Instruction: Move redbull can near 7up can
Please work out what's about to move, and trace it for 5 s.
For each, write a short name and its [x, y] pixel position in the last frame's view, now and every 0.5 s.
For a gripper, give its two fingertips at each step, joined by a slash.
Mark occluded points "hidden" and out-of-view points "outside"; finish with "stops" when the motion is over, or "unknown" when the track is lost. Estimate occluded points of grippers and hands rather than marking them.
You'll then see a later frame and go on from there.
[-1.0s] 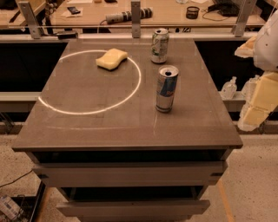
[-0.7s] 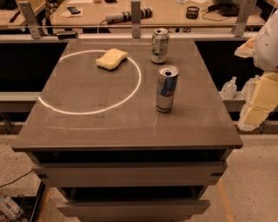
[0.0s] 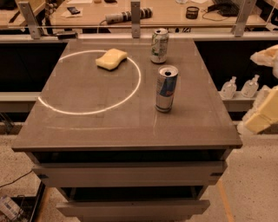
robot gripper: [240, 130]/[252, 58] [233, 145]/[258, 79] [224, 140]/[260, 83] [216, 129]/[258, 80] [211, 124]/[250, 78] [202, 124]/[240, 79] [186, 131]/[224, 82] [166, 129]/[204, 83] [150, 126]/[189, 84] [145, 122]/[182, 84] [143, 115]/[176, 86]

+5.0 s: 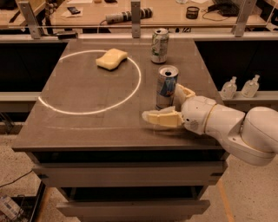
blue and silver Red Bull can: [166, 89] [162, 85] [158, 82] [164, 66] [175, 50] [187, 46] [192, 45] [192, 43] [192, 41] [189, 41] [186, 40]
robot gripper: [143, 115]/[176, 86] [146, 103]/[171, 83] [148, 91]/[165, 80] [153, 75]/[172, 64] [165, 59]/[184, 49] [177, 54]/[195, 45] [182, 52]/[200, 43] [183, 50]/[201, 42] [182, 47]/[200, 41] [180, 46]/[198, 42] [176, 45]/[194, 41]

